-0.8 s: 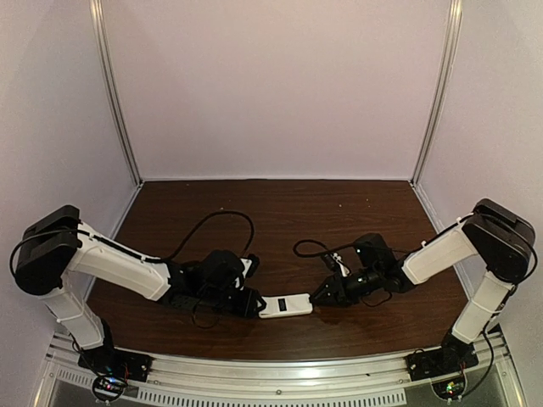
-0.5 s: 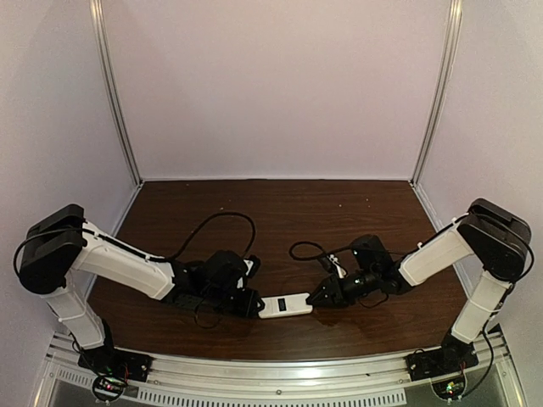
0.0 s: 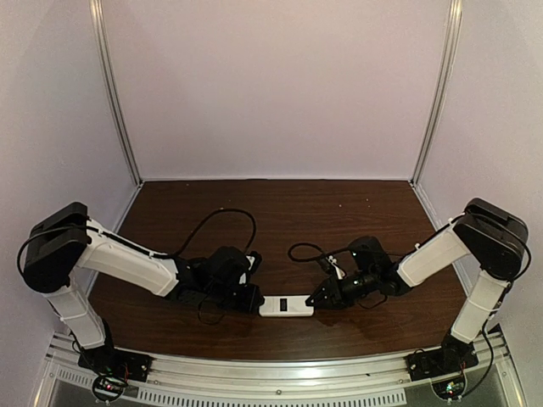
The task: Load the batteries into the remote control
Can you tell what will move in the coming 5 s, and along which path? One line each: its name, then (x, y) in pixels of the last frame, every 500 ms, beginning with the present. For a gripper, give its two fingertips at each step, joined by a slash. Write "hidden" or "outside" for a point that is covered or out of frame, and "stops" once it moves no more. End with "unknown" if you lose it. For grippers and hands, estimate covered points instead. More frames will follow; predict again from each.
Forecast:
white remote control with red keypad: (286, 306) (286, 306) (285, 306) (285, 306) (285, 307) (285, 307) (286, 307) (286, 307) (286, 307) (286, 306) (296, 296)
robot's left gripper: (261, 301)/(264, 302) (261, 302)/(264, 302) (262, 299)/(267, 300) (256, 303)/(264, 305) (259, 305)/(264, 306) (256, 305)/(271, 309) (262, 272)/(281, 294) (289, 284)/(294, 310) (291, 295)/(293, 318) (289, 297)/(291, 317) (296, 294)/(298, 310)
robot's right gripper: (306, 304)/(311, 305) (306, 304)/(310, 306) (306, 303)/(310, 306) (305, 304)/(309, 306) (305, 304)/(309, 306) (307, 300)/(314, 303) (328, 272)/(338, 276) (376, 217)/(392, 218) (375, 232)/(391, 231) (369, 238)/(385, 236) (366, 241)/(379, 237)

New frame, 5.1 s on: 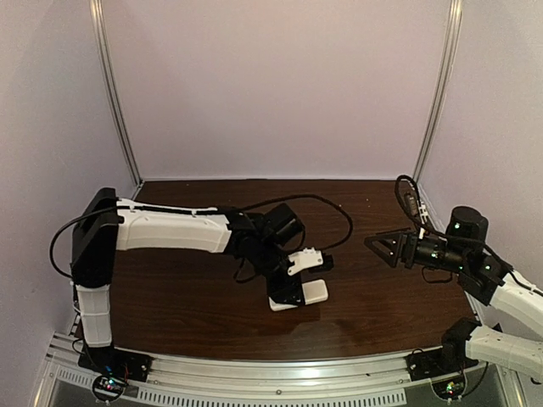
white remote control with red keypad: (298, 295) (318, 257) (322, 254) (325, 250) (324, 246) (322, 245) (315, 267) (318, 293) (316, 299) stops
robot's left gripper: (300, 287)/(303, 304) (323, 236)/(322, 258) (324, 245)/(321, 266) (327, 238)/(324, 260) (326, 235)/(324, 255) (264, 194)/(272, 222) (208, 203)/(231, 214) (196, 217)/(222, 225) (197, 224)/(222, 232) stops
robot's right gripper: (366, 241)/(376, 236) (367, 231)/(364, 217) (350, 238)/(341, 217) (337, 244)/(332, 219) (331, 239)/(329, 220) (319, 228)/(325, 216) (302, 259)/(316, 249) (300, 287)/(314, 275) (295, 292)/(308, 281) (294, 299)/(308, 287) (289, 302)/(307, 286)

